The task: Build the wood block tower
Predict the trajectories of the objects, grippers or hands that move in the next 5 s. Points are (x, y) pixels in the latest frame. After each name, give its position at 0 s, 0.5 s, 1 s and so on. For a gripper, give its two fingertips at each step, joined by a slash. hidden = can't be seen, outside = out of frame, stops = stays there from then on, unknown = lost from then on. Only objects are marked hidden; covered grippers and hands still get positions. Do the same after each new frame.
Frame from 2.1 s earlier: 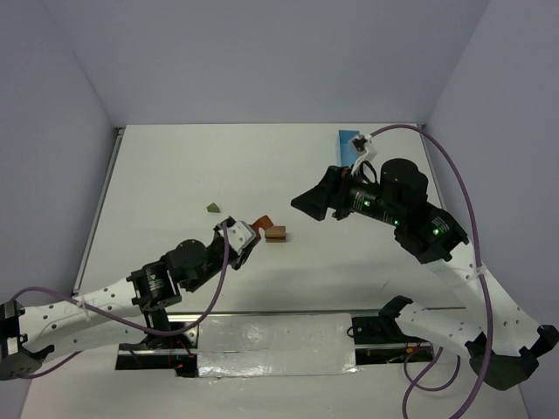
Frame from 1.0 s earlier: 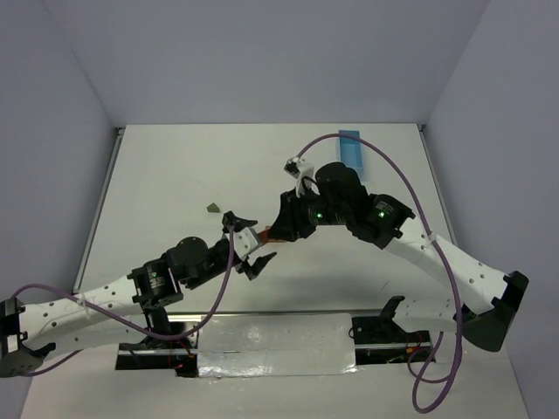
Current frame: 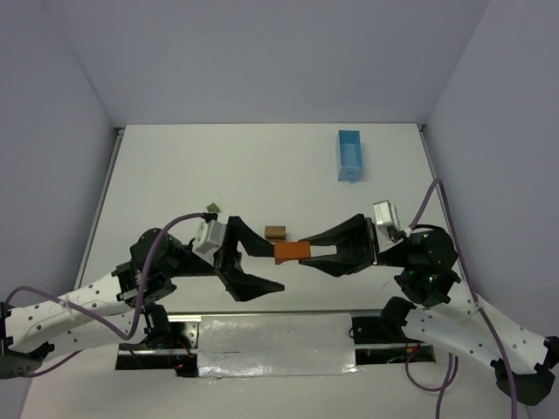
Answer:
orange arch block: (293, 252) (289, 257) (289, 261) (291, 264) (292, 264) (281, 238) (275, 224) (270, 217) (274, 224) stops
robot's left gripper: (287, 254)/(284, 286) (285, 257)/(285, 273) (284, 260)/(284, 276) (285, 263)/(285, 279) (286, 264)/(286, 279) (219, 224)/(243, 248) (194, 237)/(219, 259) (205, 242)/(227, 267) (207, 244)/(228, 270) stops
robot's right gripper: (298, 256)/(296, 241) (294, 261)/(293, 245) (294, 264)/(293, 233) (294, 274)/(290, 248) (289, 271)/(286, 256) (273, 248)/(274, 236) (272, 228)/(273, 219) (268, 220)/(269, 211) (271, 226)/(272, 218) stops

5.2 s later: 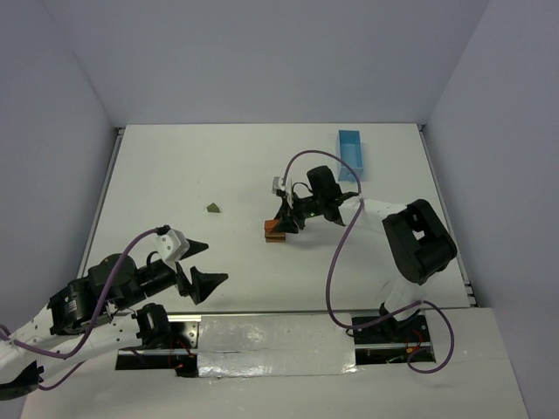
robot's left gripper: (209, 246)/(228, 274) (211, 248)/(229, 276) (212, 249)/(229, 278) (212, 249)/(229, 278) (213, 250)/(230, 279) (213, 250)/(230, 280) (214, 250)/(231, 280) (215, 251)/(231, 282) (216, 252)/(231, 283) (217, 245)/(238, 271) (198, 203)/(229, 203)
robot's right gripper: (272, 230)/(273, 222) (272, 230)/(273, 221) (272, 230)/(273, 222) (273, 231)/(273, 222) (273, 229)/(273, 220) (274, 231)/(273, 223) (274, 231)/(274, 223) (274, 231)/(274, 222) (274, 235)/(274, 219) (274, 218)/(277, 191) (296, 176)/(321, 166)

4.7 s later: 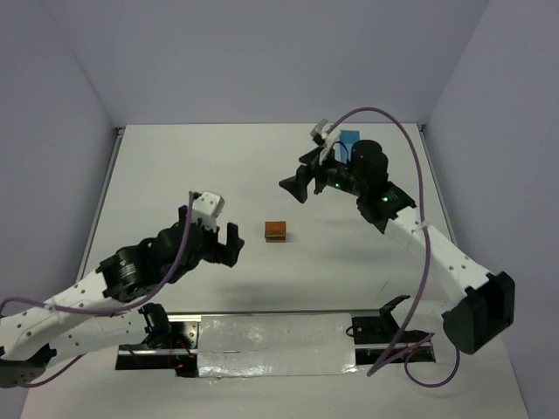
robot's left gripper: (212, 228)/(242, 240) (199, 201)/(228, 201) (201, 203)/(226, 204) (203, 204)/(224, 205) (204, 207)/(223, 208) (208, 209)/(221, 210) (220, 204)/(233, 206) (242, 221)/(253, 230) (247, 224)/(256, 237) stops
robot's right gripper: (280, 182)/(298, 160) (297, 201)/(318, 190) (294, 211)/(314, 201) (291, 215)/(310, 204) (291, 215)/(310, 204) (291, 215)/(311, 203) (291, 212)/(312, 203) (275, 204)/(297, 199) (257, 227)/(279, 222) (247, 230)/(265, 224) (246, 229)/(258, 225)

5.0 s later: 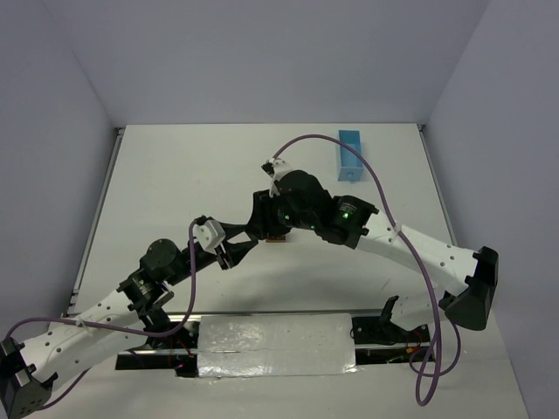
robot's left gripper: (248, 227)/(257, 240) (241, 219)/(261, 244) (202, 214)/(232, 222) (176, 226)/(209, 233) (175, 226)/(208, 233) (177, 227)/(210, 234) (180, 228)/(212, 236) (181, 228)/(213, 236) (183, 227)/(214, 236) (183, 226)/(215, 235) (155, 223)/(188, 220)
robot's right gripper: (246, 229)/(258, 225) (246, 230)/(254, 226) (273, 217)/(277, 208) (270, 224)/(269, 214) (272, 225)/(271, 216) (274, 225)/(274, 216) (274, 225)/(273, 216) (273, 226)/(272, 217) (273, 229)/(272, 216) (273, 236)/(271, 209) (308, 187)/(336, 168)

